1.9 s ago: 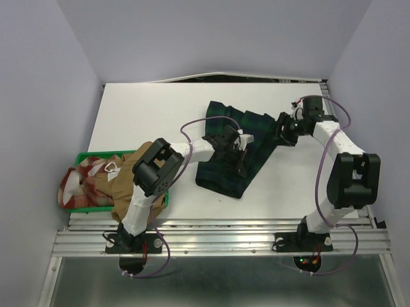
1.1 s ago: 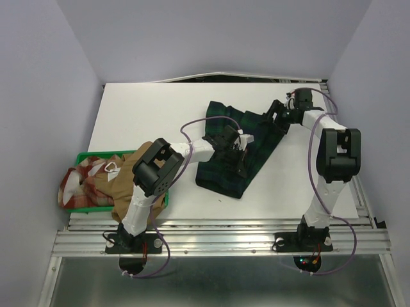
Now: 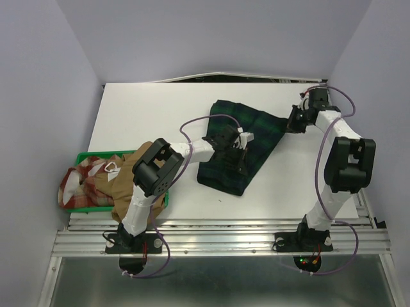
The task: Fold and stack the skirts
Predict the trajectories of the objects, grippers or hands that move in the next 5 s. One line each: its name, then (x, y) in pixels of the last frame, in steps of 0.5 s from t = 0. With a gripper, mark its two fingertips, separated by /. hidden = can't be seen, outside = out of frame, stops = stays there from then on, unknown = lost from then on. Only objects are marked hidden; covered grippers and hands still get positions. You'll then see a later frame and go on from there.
dark green plaid skirt: (238, 145) (236, 145) (240, 143) (240, 143) (239, 145) (239, 145) (239, 145) (239, 145) (239, 149) (239, 157) (238, 173)
robot's left gripper: (247, 175)/(247, 175) (241, 178)/(245, 180) (234, 160)/(240, 169) (219, 171)/(219, 172) (215, 172)/(220, 176) (195, 170)/(197, 191) (209, 168)/(207, 186) (223, 164)/(222, 181) (222, 179)/(222, 179) (223, 191)/(223, 191) (226, 187)/(226, 188)
robot's right gripper: (282, 130)/(282, 130) (278, 135)/(278, 135) (272, 121)/(287, 125) (237, 136)/(246, 137) (234, 168)/(240, 171) (235, 168)/(242, 170) (235, 168)/(241, 170) (234, 168)/(241, 170) (234, 156)/(243, 157) (238, 117)/(249, 115) (233, 152)/(236, 150)

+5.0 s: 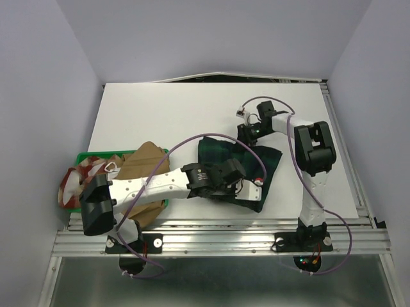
dark green plaid skirt: (238, 173) (236, 180) (235, 180) (236, 178) (238, 178) (239, 167) (237, 155) (227, 138) (160, 121) (140, 131) (140, 131)
robot's left gripper: (226, 187)/(226, 188) (227, 165)/(227, 166) (228, 161)/(228, 161) (232, 160)/(232, 161) (234, 155)/(234, 162) (234, 137)/(241, 152) (234, 170)/(242, 180) (221, 132)/(233, 139) (153, 119)/(166, 123) (131, 130)/(145, 134) (124, 106)/(140, 111)
robot's right gripper: (233, 152)/(236, 151) (229, 168)/(231, 167) (229, 168)/(230, 167) (224, 154)/(229, 154) (234, 137)/(241, 139) (253, 121)/(260, 123) (266, 125)/(275, 128) (269, 132)/(280, 135) (269, 138)/(279, 140) stops

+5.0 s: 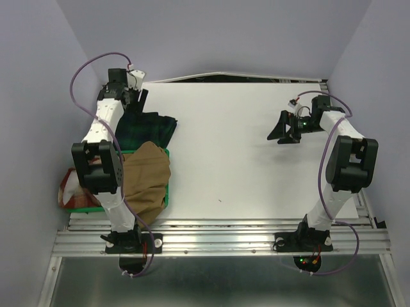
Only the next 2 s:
robot's left gripper: (124, 106)/(140, 111) (133, 114)/(147, 117) (129, 114)/(143, 114) (110, 88)/(130, 89) (112, 88)/(134, 93)
robot's right gripper: (268, 138)/(278, 142) (268, 138)/(278, 142) (268, 138)/(278, 143) (271, 131)/(283, 134) (280, 125)/(297, 124)

